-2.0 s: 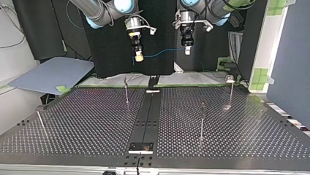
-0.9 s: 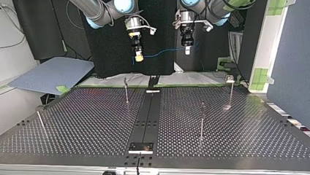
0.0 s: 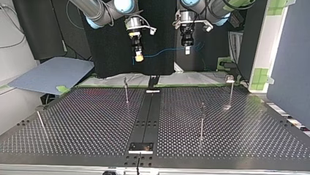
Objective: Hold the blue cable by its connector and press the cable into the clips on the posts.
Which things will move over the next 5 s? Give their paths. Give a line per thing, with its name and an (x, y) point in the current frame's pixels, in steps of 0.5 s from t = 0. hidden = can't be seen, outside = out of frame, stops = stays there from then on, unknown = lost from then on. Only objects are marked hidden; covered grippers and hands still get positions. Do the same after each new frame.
blue cable: (178, 49) (178, 49) (178, 49) (178, 49) (178, 49) (179, 49) (180, 50) (184, 48) (185, 45) (183, 44) (182, 47)
robot's left gripper: (187, 53) (187, 53) (187, 53) (187, 53) (187, 53) (188, 53) (188, 53) (200, 53) (203, 49) (195, 52) (192, 62)
robot's right gripper: (140, 57) (140, 57) (140, 57) (140, 57) (140, 57) (140, 58) (140, 58) (142, 56) (143, 58) (148, 62) (148, 64)

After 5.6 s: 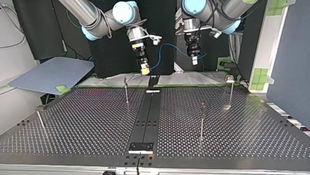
blue cable: (181, 52) (182, 53) (187, 65) (190, 70) (192, 79) (194, 86) (197, 91) (201, 97) (204, 101) (205, 103) (205, 104)
robot's left gripper: (195, 64) (195, 63) (197, 68) (203, 76) (205, 85) (204, 92) (209, 98) (213, 104) (218, 109) (217, 113) (219, 119)
robot's right gripper: (146, 70) (148, 79) (149, 85) (154, 87) (154, 92) (151, 99) (157, 102) (159, 106) (160, 109) (159, 111) (160, 115)

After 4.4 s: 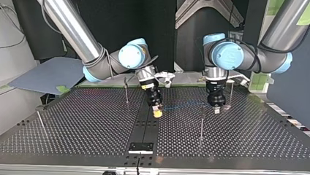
blue cable: (204, 102) (205, 103) (205, 106) (205, 108) stops
robot's left gripper: (217, 112) (218, 117) (221, 125) (218, 126) (219, 126) (218, 126) (219, 122) (214, 112) (215, 105) (210, 96) (209, 96)
robot's right gripper: (159, 111) (160, 113) (160, 120) (153, 125) (152, 126) (153, 125) (154, 124) (154, 123) stops

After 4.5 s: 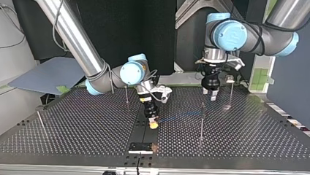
robot's left gripper: (210, 96) (209, 96) (209, 97) (209, 97) (205, 96) (201, 96) (199, 96) (194, 95) (189, 100) (187, 110) (186, 115)

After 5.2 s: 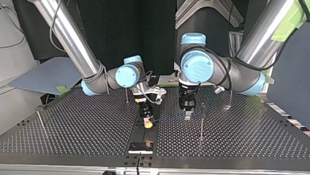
blue cable: (202, 111) (202, 111) (202, 111) (202, 111) (202, 111) (201, 111) (201, 111) (198, 110) (196, 108) (193, 107) (192, 106)
robot's left gripper: (187, 114) (187, 114) (188, 113) (192, 120) (193, 127) (192, 128) (187, 129) (182, 124) (178, 114) (167, 106) (165, 102)
robot's right gripper: (150, 121) (150, 121) (150, 121) (150, 120) (150, 120) (150, 120) (150, 118) (145, 114) (138, 109) (133, 103) (127, 95)

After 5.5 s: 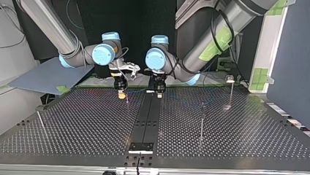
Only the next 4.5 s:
blue cable: (191, 105) (191, 105) (191, 104) (191, 103) (191, 102) (191, 100) (191, 99) (191, 101) stops
robot's left gripper: (160, 97) (157, 95) (152, 89) (147, 86) (144, 83) (142, 82) (143, 76) (142, 72) (140, 73) (137, 75)
robot's right gripper: (123, 93) (119, 87) (118, 82) (118, 80) (117, 77) (116, 73) (113, 73) (115, 73) (111, 74) (108, 76)

